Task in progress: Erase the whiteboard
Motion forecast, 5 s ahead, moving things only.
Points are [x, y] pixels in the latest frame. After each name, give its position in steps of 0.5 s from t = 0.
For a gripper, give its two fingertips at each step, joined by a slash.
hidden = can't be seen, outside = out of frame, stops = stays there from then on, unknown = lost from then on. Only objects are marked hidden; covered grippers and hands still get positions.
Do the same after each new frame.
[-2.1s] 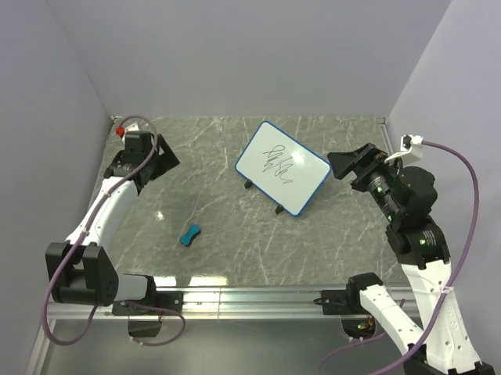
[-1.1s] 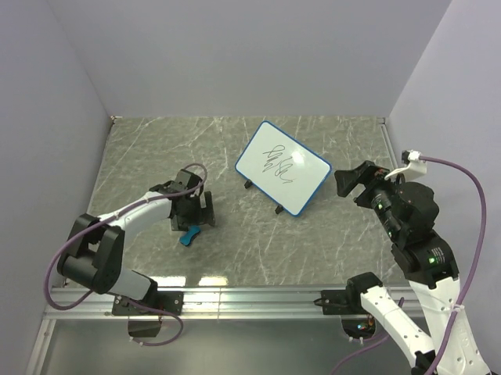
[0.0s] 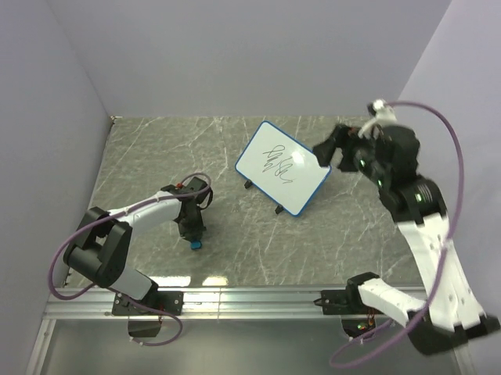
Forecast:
blue eraser: [194, 239] [225, 216] [236, 223] [249, 213] [261, 202] [273, 190] [273, 189] [267, 187] [286, 170] [263, 175] [263, 180]
blue-framed whiteboard: [283, 168] [283, 168] [283, 168] [282, 168] [280, 171] [278, 174] stops
robot's left gripper: [197, 240]/[198, 240] [228, 215]/[229, 215] [238, 224]/[239, 224] [251, 213]/[252, 213] [265, 202]/[266, 202] [277, 189]/[278, 189] [271, 190]/[272, 189] [269, 189]/[270, 189] [287, 172]/[288, 172] [265, 177]/[266, 177] [263, 186]/[264, 186]
robot's right gripper: [313, 147]/[339, 149] [302, 130]/[318, 138] [293, 138]/[307, 146] [294, 149]/[302, 153] [294, 158]/[294, 158] [290, 164]/[290, 164] [290, 165]/[290, 165] [291, 166]/[291, 166] stops

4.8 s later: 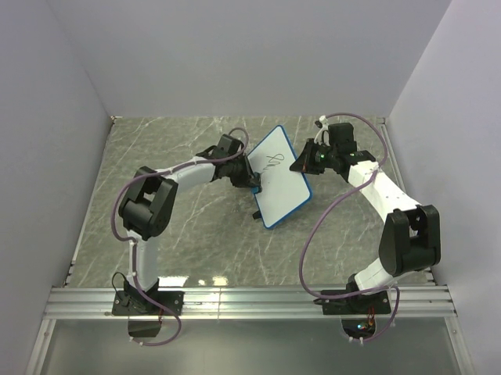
blue eraser: [256, 184] [271, 176] [255, 170] [280, 157] [283, 159] [268, 170] [272, 168] [275, 161] [247, 158] [209, 164] [189, 184]
blue-framed whiteboard: [278, 177] [279, 177] [278, 177] [277, 179] [277, 180] [277, 180] [277, 179] [277, 179] [276, 181] [274, 185] [274, 187]
robot's left gripper: [258, 187]/[259, 186] [273, 178]/[274, 178] [257, 173]/[258, 172] [278, 153]/[279, 153] [293, 156]/[293, 156] [265, 177]/[266, 177] [276, 166]/[277, 166] [276, 162]/[277, 162] [252, 162]/[253, 162] [206, 163]/[207, 163] [189, 192]/[190, 192]
robot's right gripper: [291, 169]/[291, 169] [292, 169]/[292, 169] [291, 170]/[291, 170] [291, 170]/[291, 170] [292, 175]/[292, 175] [292, 174]/[292, 174] [292, 173]/[292, 173] [292, 174]/[292, 174] [291, 176]/[291, 176] [288, 180]/[288, 180] [286, 180]/[290, 182]

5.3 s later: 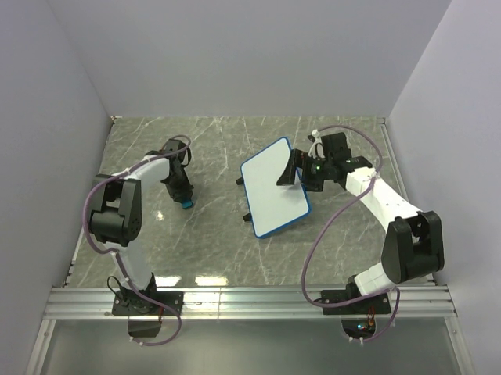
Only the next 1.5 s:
robot's left gripper: [184, 202]/[189, 200] [173, 203]/[197, 193] [193, 185]/[219, 178] [179, 193]/[205, 187]
robot's right gripper: [278, 183]/[297, 188] [288, 168]/[310, 172] [304, 189]/[324, 188] [313, 208]/[332, 211]

